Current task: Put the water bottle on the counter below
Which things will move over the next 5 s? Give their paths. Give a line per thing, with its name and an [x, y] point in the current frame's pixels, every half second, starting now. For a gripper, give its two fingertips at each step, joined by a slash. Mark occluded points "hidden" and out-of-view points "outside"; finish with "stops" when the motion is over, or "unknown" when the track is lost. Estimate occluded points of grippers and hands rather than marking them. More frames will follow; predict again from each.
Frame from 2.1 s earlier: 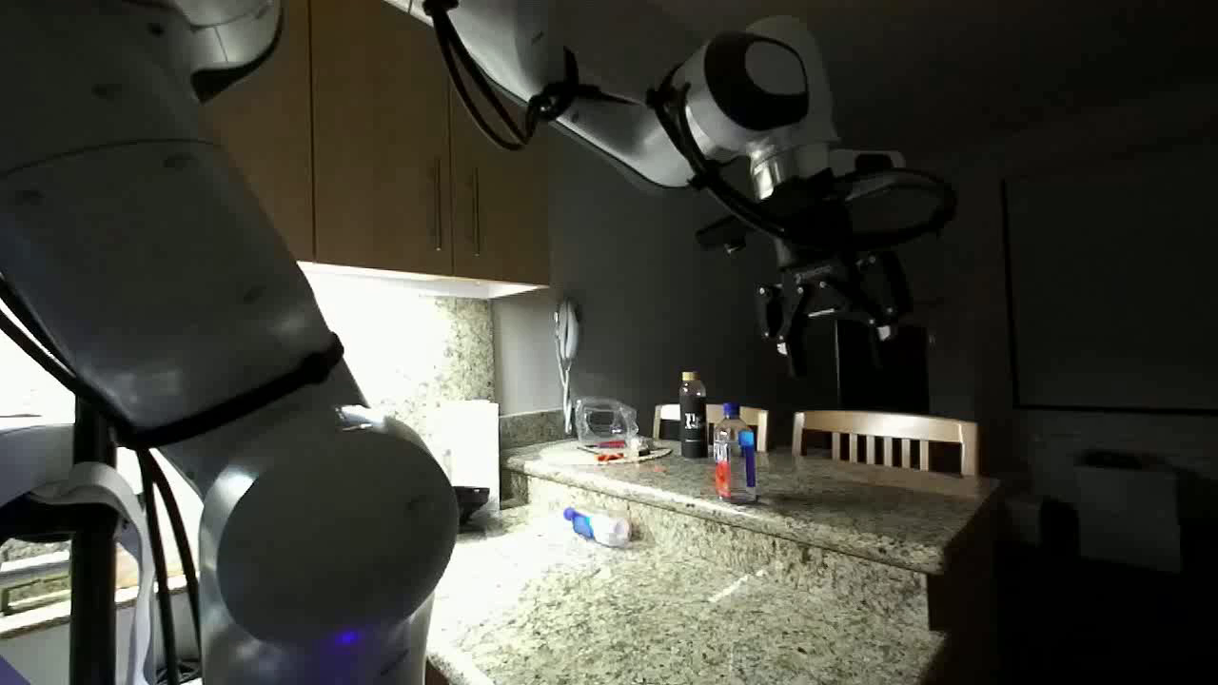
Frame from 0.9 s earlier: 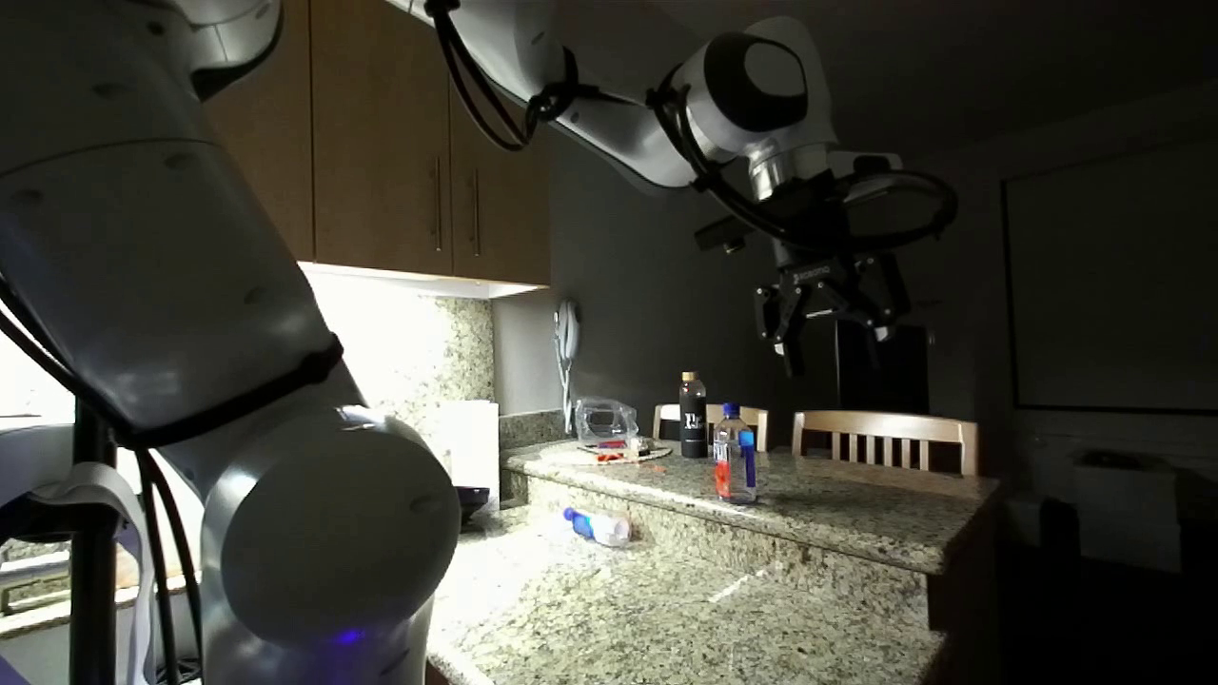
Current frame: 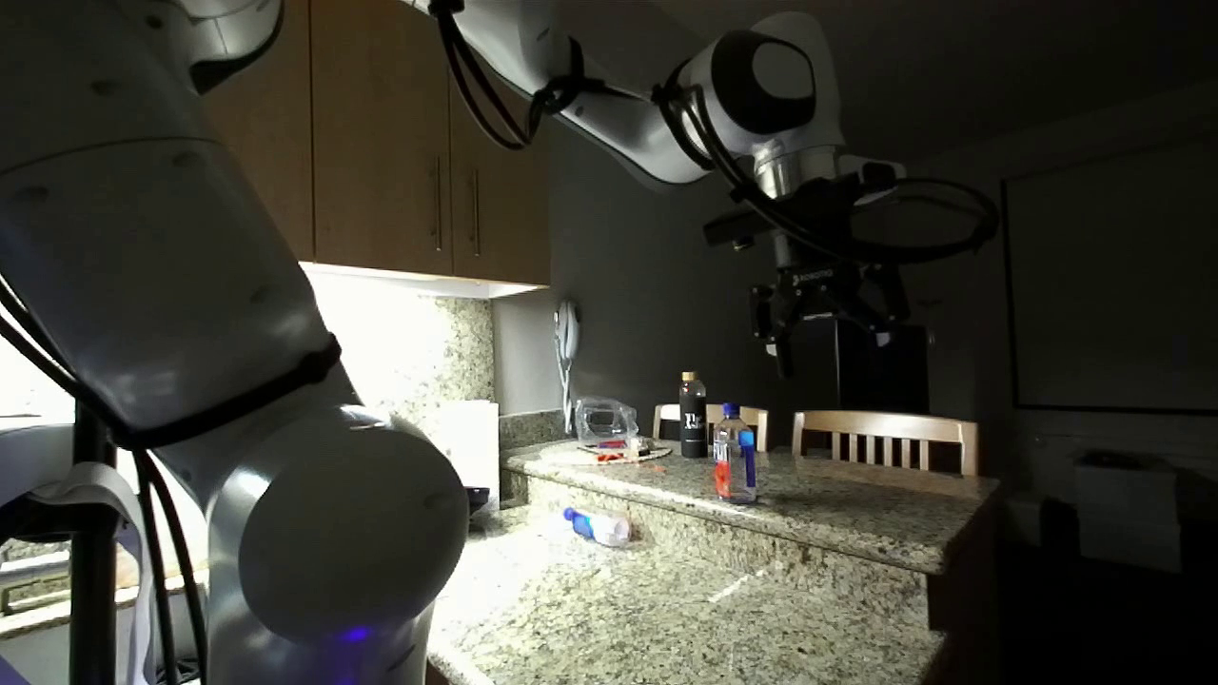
black two-finger gripper: [786, 379]/[883, 371] [786, 379]/[883, 371] [760, 383]/[849, 376] [737, 387]/[815, 380] [720, 388]/[789, 383] [711, 391]/[772, 387] [708, 396]/[766, 393] [706, 401]/[760, 399] [706, 405]/[759, 403] [710, 409]/[758, 409] [723, 406]/[744, 406]

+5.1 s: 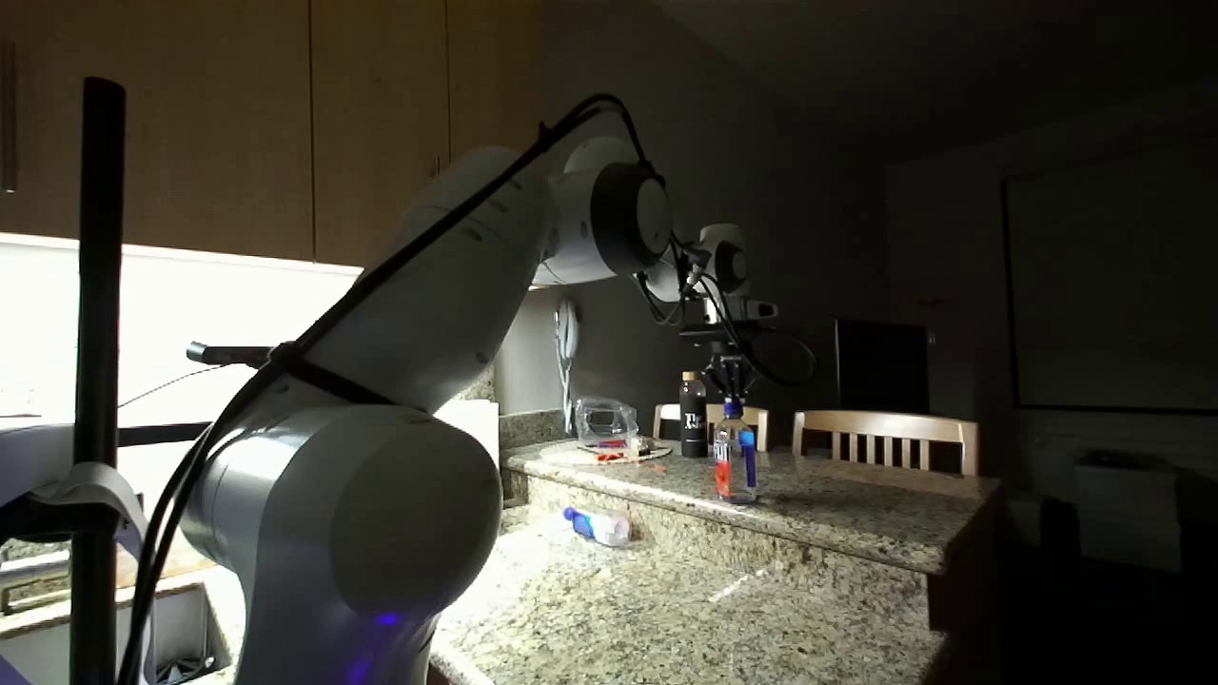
clear water bottle with blue cap and red flower label: [735, 457] [735, 457] [735, 457] [735, 457] [734, 457] [733, 456] [729, 453] [717, 443] [700, 454] [675, 518] [651, 563]
black two-finger gripper: [727, 405]/[740, 405] [715, 404]/[750, 404] [708, 407]/[759, 407] [711, 413]/[756, 413] [719, 413]/[742, 413] [719, 411]/[740, 411] [716, 407]/[737, 407] [706, 396]/[727, 396] [690, 404]/[712, 404] [666, 461]/[692, 461] [637, 496]/[674, 499]

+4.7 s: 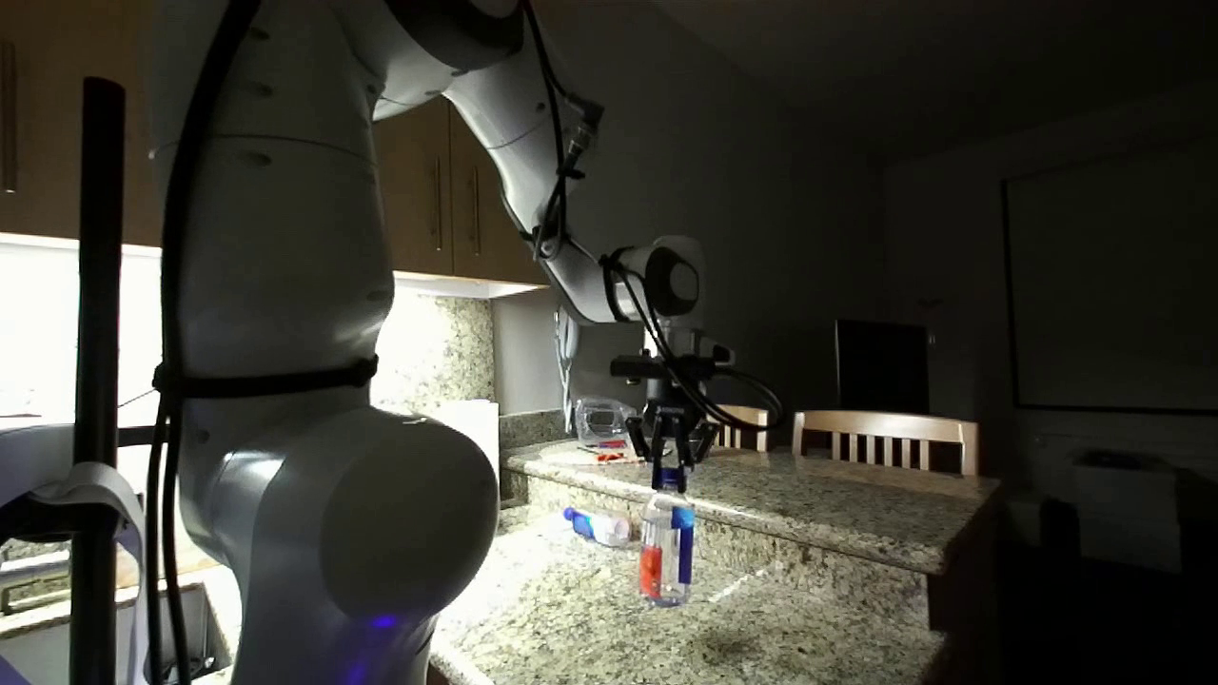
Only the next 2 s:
clear water bottle with blue cap and red flower label: [666, 544] [643, 573] [620, 601] stops
black two-finger gripper: [657, 485]/[685, 485] [627, 501]/[668, 505] [598, 518]/[651, 525] [602, 477]/[662, 483] [607, 437]/[673, 441]

